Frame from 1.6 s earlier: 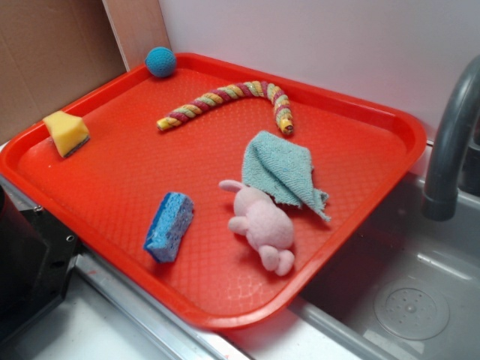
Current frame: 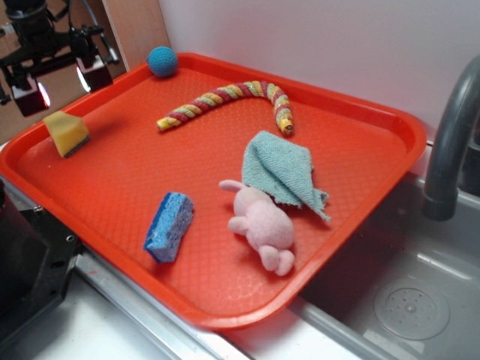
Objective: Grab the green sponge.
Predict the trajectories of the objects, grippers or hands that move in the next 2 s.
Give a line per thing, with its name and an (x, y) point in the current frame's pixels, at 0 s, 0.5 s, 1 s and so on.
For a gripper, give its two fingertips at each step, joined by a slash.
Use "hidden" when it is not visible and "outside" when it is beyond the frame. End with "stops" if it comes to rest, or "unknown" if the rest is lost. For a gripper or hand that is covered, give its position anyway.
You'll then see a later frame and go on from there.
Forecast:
yellow sponge with green scouring pad: (67, 133) (55, 138) (32, 139) (19, 103) (73, 31)
robot's right gripper: (41, 106)/(92, 86) (31, 139)/(81, 125) (13, 159)/(47, 151) (16, 104)/(50, 106) (101, 16)/(130, 22)

